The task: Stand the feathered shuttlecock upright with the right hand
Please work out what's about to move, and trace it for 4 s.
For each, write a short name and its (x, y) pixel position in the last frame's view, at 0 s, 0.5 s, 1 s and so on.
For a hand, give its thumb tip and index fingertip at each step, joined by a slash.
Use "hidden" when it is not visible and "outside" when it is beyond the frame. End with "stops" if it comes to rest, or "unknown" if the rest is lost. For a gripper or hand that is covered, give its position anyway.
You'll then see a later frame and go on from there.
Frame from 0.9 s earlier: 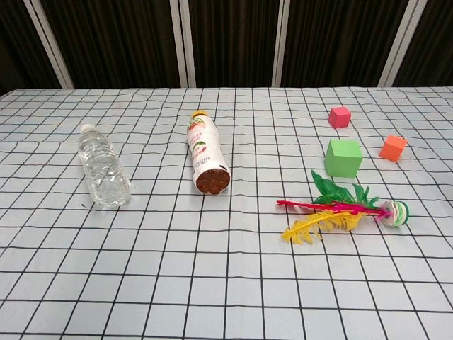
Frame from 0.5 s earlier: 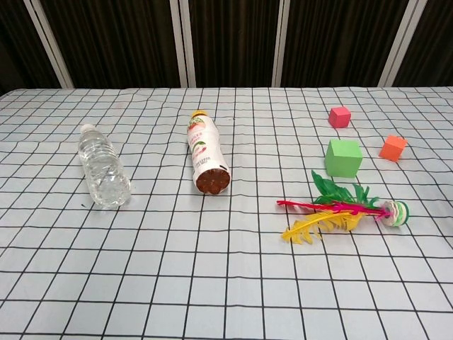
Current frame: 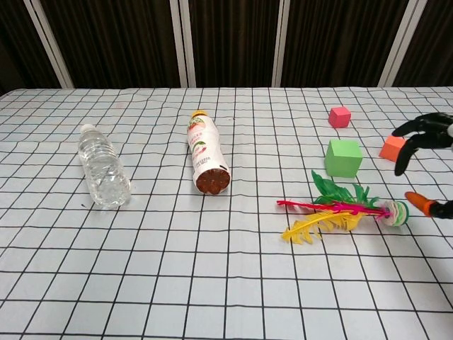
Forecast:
colorful feathered shuttlecock: (345, 210) (345, 210) (345, 211) (345, 212) (345, 212) (345, 202) (365, 184) (394, 178) (399, 175)
black and silver robot hand: (406, 194)/(398, 174) (369, 208)/(363, 189) (345, 218)/(343, 204) (339, 218)/(340, 208) (335, 213)/(337, 206) (344, 191)/(345, 187) (381, 175)/(380, 169) (412, 183)/(399, 121) outside

